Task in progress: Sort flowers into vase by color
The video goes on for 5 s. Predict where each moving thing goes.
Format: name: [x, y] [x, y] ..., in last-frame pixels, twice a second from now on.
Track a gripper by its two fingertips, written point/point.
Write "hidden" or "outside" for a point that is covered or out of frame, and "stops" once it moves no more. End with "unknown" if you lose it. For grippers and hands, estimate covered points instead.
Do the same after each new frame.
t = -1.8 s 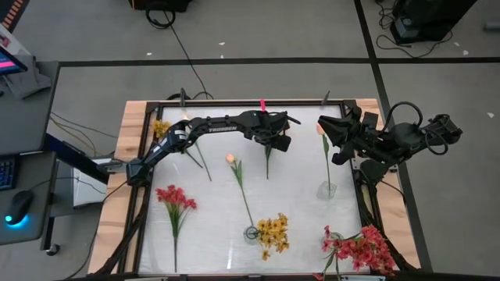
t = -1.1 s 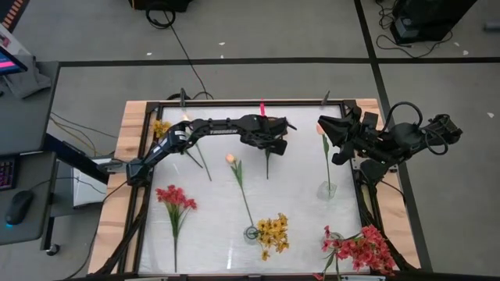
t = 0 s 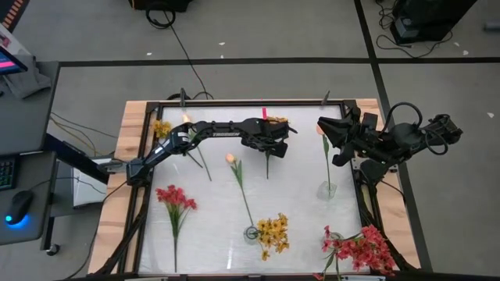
yellow flower bunch: [270, 141] [270, 140] [271, 140] [274, 139] [276, 137] [277, 131] [276, 126] [275, 123] [272, 120] [271, 118] [274, 116]
robot's left gripper: [262, 148]/[272, 151] [263, 149]/[268, 151] [264, 150]/[267, 151] [266, 150]/[268, 151] [267, 145]/[269, 146] [264, 140]/[266, 141] [265, 135]/[266, 137] [262, 133]/[264, 135] [255, 128]/[256, 130] [255, 127]/[256, 129] [258, 124]/[259, 126]

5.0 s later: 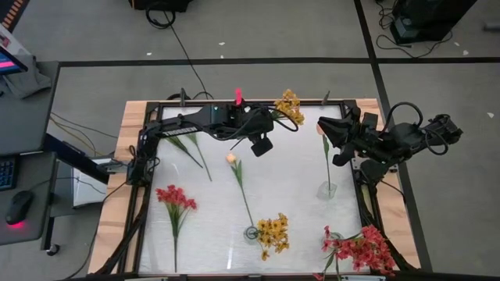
yellow flower bunch: [274, 116] [255, 118] [246, 112] [246, 135] [248, 155] [245, 169] [231, 192] [226, 204] [238, 210] [248, 215] [249, 216]
robot's left gripper: [258, 124]/[259, 126] [241, 128]/[242, 128] [240, 125]/[240, 126] [243, 147]/[244, 148] [245, 166]/[245, 167] [245, 179]/[245, 180] [238, 198]/[237, 200] [234, 209]/[233, 211] [246, 215]/[245, 217] [252, 221]/[251, 223] [252, 222]/[252, 223]

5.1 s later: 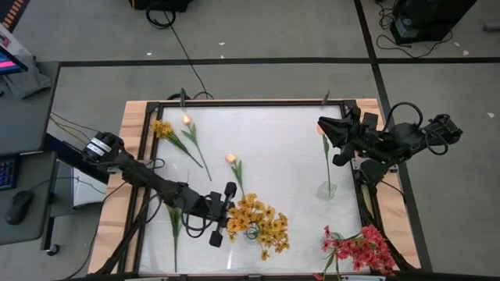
yellow flower bunch: [248, 216] [252, 222] [257, 220] [259, 220] [257, 222] [256, 224] [253, 225] [248, 224] [242, 223] [236, 221] [239, 211]
robot's left gripper: [252, 222]/[252, 223] [255, 225]/[255, 227] [259, 224]/[259, 226] [260, 225]/[259, 226] [258, 227]/[257, 230] [259, 225]/[257, 232] [259, 224]/[256, 234] [256, 220]/[253, 233] [243, 220]/[240, 233] [234, 217]/[231, 229] [219, 202]/[218, 214]

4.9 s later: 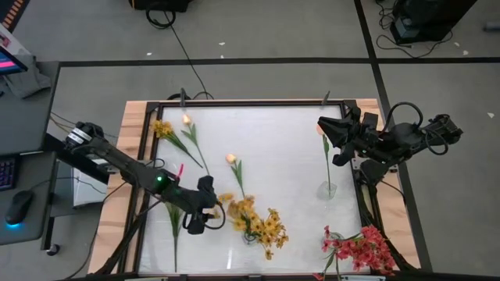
yellow flower bunch: [237, 212] [250, 207] [255, 205] stops
robot's left gripper: [222, 206]/[220, 218] [211, 184]/[212, 196] [203, 159]/[208, 168] [185, 136]/[195, 139] [175, 128]/[185, 126] [167, 128]/[176, 123] [166, 137]/[175, 132] [170, 136]/[178, 130] [171, 140]/[179, 135] [172, 147]/[179, 142] [173, 146]/[179, 142]

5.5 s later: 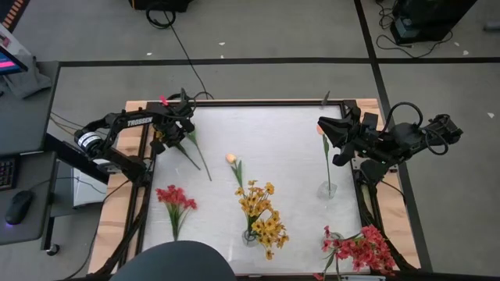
yellow flower bunch: [172, 140] [172, 141] [173, 142] [175, 141] [180, 139] [191, 138] [203, 139] [211, 150] [209, 168] [204, 188] [207, 212]
robot's left gripper: [175, 145]/[177, 143] [177, 146]/[178, 145] [176, 149]/[178, 148] [177, 147]/[178, 146] [181, 143]/[182, 143] [190, 144]/[191, 144] [203, 147]/[204, 147] [209, 159]/[209, 159] [201, 189]/[201, 189] [199, 203]/[198, 204] [210, 229]/[210, 229]

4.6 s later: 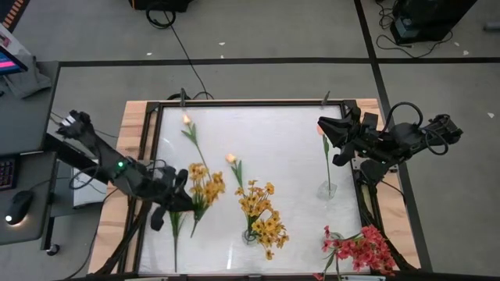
yellow flower bunch: [203, 192] [208, 217] [209, 248] [215, 268] [221, 270] [227, 268] [234, 264] [242, 255] [245, 252] [248, 248] [252, 245]
robot's left gripper: [201, 208]/[200, 208] [212, 234]/[211, 234] [216, 250]/[216, 250] [226, 263]/[226, 264] [231, 261]/[231, 261] [236, 260]/[236, 261] [240, 257]/[240, 257] [245, 250]/[245, 250] [246, 247]/[246, 248] [248, 245]/[248, 246] [249, 244]/[248, 244]

